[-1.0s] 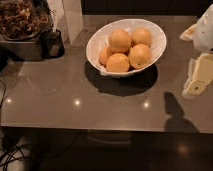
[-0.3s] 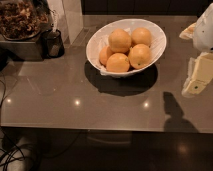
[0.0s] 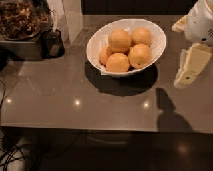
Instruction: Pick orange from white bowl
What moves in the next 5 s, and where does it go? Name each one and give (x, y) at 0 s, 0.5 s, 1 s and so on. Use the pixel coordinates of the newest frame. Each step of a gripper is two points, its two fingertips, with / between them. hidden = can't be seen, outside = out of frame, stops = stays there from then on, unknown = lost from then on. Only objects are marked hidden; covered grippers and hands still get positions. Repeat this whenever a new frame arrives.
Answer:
robot gripper: (179, 85)/(173, 29) (161, 69)/(155, 20) (155, 62)/(149, 15) (147, 57)/(141, 12) (140, 54)/(134, 12) (133, 52)/(128, 12) (127, 50)/(121, 12) (120, 54)/(113, 20) (119, 60)/(111, 28) (119, 60)/(111, 30) (119, 60)/(111, 31)

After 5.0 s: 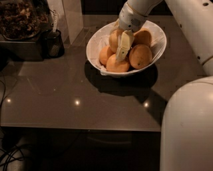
orange: (120, 41) (121, 42) (121, 42) (121, 42) (120, 41) (122, 39) (128, 35) (133, 33) (134, 34) (137, 36) (150, 41)
robot gripper: (119, 60)/(111, 31) (119, 59)/(112, 32) (119, 58)/(112, 32) (118, 55)/(112, 32) (116, 51)/(112, 31) (117, 49)/(113, 29) (122, 45)/(119, 26) (126, 43)/(123, 24) (127, 44)/(124, 25) (129, 45)/(127, 26) (142, 51)/(139, 29)

